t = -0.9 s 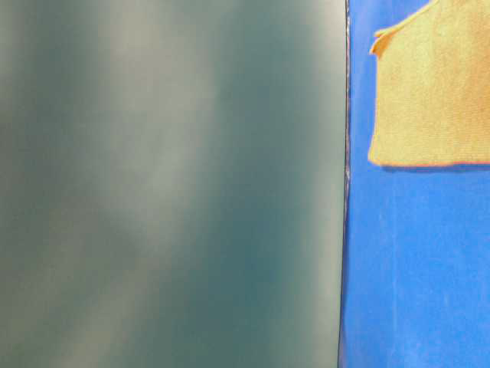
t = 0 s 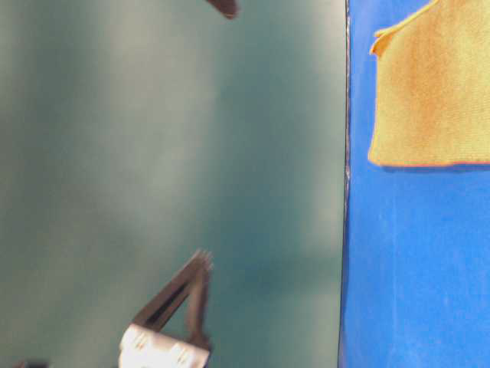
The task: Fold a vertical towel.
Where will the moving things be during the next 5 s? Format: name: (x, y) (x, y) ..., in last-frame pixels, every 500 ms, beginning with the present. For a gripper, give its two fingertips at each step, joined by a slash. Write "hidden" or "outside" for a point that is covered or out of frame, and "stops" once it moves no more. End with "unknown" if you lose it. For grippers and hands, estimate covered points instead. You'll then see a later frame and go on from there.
orange-yellow towel: (435, 90) (435, 90) (435, 90) (435, 90) (430, 91) (414, 94) (429, 88) (444, 82) (457, 77) (459, 78) (459, 81)
left gripper: (201, 251)/(209, 255) (316, 174)/(322, 179) (373, 141)/(379, 145) (385, 144)/(391, 147) (375, 145)/(380, 148) (342, 149)/(348, 152) (383, 143)/(391, 147) (424, 137)/(434, 142) (458, 133)/(470, 138) (463, 136)/(483, 141) (396, 169)/(421, 182)
right gripper: (230, 18)/(236, 13) (327, 42)/(332, 38) (379, 55)/(384, 50) (381, 51)/(386, 46) (371, 52)/(375, 47) (330, 54)/(335, 50) outside outside outside outside outside

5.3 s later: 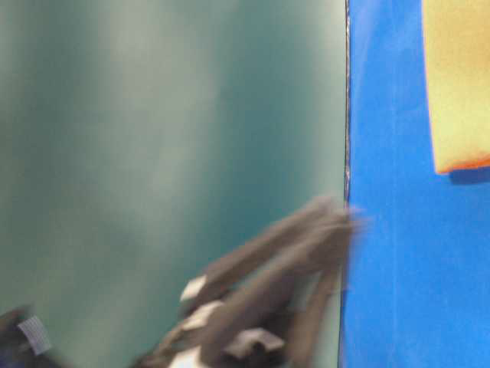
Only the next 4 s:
left gripper: (329, 199)/(358, 219) (148, 304)/(164, 319) outside outside outside outside outside outside outside

